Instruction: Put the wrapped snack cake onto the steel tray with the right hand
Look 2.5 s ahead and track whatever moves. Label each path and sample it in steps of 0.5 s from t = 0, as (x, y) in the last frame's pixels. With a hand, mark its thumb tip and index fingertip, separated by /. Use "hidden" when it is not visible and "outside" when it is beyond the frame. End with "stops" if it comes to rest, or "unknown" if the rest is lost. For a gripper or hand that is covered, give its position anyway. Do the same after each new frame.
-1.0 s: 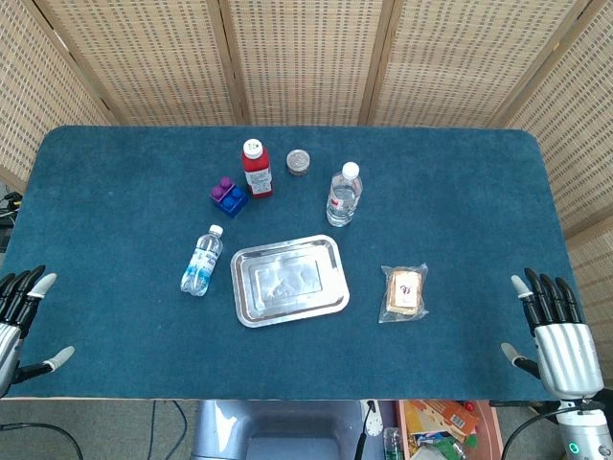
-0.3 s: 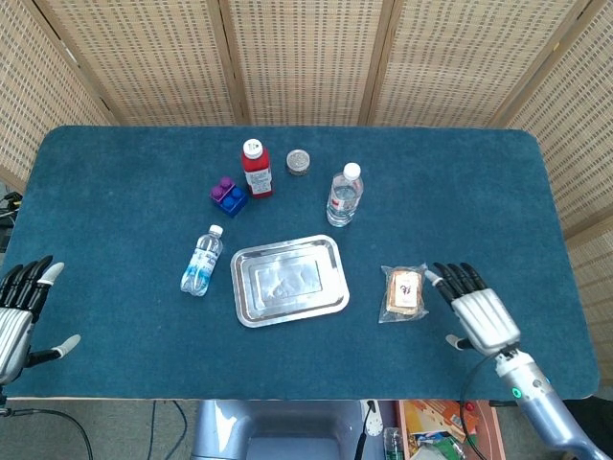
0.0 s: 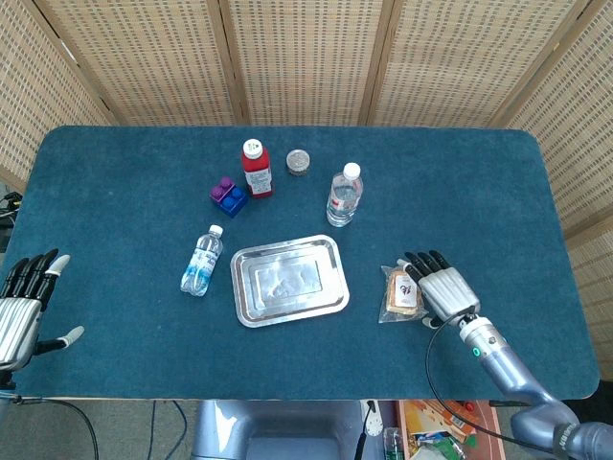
wrapped snack cake: (403, 293) (399, 293) (349, 285) (274, 286) (284, 283) (284, 283)
left hand: (82, 329)/(69, 256) (83, 324)/(69, 251) (80, 318)/(64, 246) (72, 313)/(51, 241) (72, 314)/(51, 242) (79, 320)/(63, 248)
right hand: (423, 320)/(398, 261) (416, 308)/(397, 265) (367, 300)/(342, 253) (289, 298)/(263, 255) (293, 300)/(263, 234) (362, 284)/(326, 226)

